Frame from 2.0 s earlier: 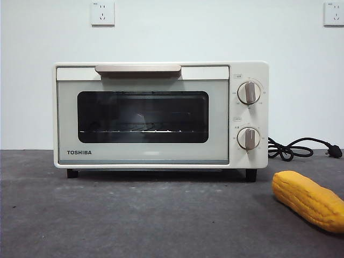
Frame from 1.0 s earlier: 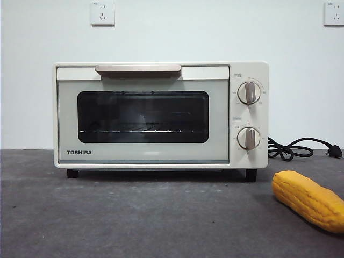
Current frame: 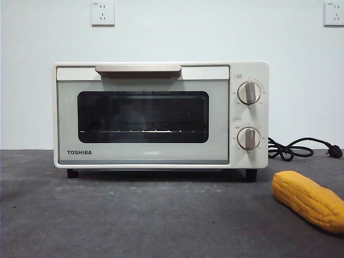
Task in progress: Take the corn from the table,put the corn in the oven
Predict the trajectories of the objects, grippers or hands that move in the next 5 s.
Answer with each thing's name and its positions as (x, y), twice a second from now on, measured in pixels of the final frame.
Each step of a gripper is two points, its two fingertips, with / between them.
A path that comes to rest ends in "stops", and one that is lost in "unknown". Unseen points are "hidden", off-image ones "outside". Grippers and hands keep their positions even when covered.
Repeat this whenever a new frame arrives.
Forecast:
yellow corn cob: (312, 202) (312, 202) (312, 202) (312, 202) (312, 202) (313, 197) (320, 162) (329, 44) (332, 2) stops
oven door with glass window: (143, 114) (143, 114) (143, 114) (143, 114) (143, 114) (143, 114) (143, 114) (143, 114) (143, 114) (140, 118) (132, 149)
left gripper: outside outside outside outside outside outside outside outside (126, 62)/(129, 60) (118, 74)/(122, 72) (95, 112)/(100, 110)
right gripper: outside outside outside (317, 70)/(342, 80) (284, 157)/(331, 162) (287, 197)/(333, 192) (310, 164)/(332, 158) (320, 51)/(342, 52) outside outside outside

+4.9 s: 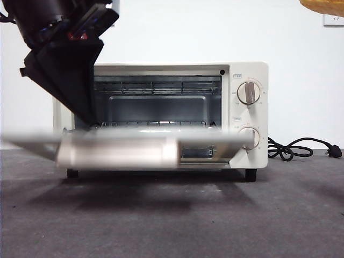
yellow corn cob: (333, 2) hidden hidden (143, 4) (116, 33) (128, 81) (157, 96) (174, 110) (174, 122) (178, 124) (180, 124)
oven door with glass window: (132, 145) (134, 175) stops
left gripper: (94, 127)/(98, 125) (107, 4)/(112, 2) outside outside outside outside outside outside outside outside outside
right gripper: outside outside outside outside (104, 38)/(125, 24) (122, 87)/(137, 73) (154, 105)/(166, 91) (169, 117)/(180, 102) (167, 124)/(186, 96) (163, 122)/(183, 92) (156, 70)/(183, 45)

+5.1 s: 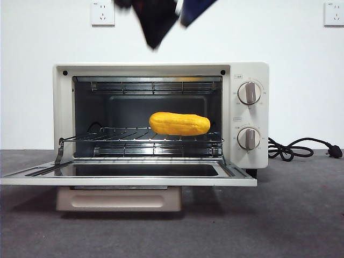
oven door with glass window: (134, 175) (134, 175) (134, 175) (134, 175) (134, 175) (134, 175) (134, 175) (133, 168) (136, 148) (143, 121) (144, 114)
left gripper: outside (54, 11)/(59, 8) (69, 59)/(73, 56) (38, 93)/(42, 89) (11, 126)/(15, 123) outside (5, 204)/(9, 200) (9, 193)/(13, 189) (23, 132)/(27, 128) (42, 41)/(45, 38) (36, 14)/(39, 11)

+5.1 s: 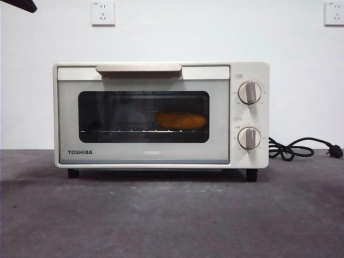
left gripper: (33, 12)/(37, 9) (6, 10)/(10, 6) (9, 9)/(12, 6) (8, 10)/(11, 8) (8, 10)/(11, 8) outside outside outside outside outside outside

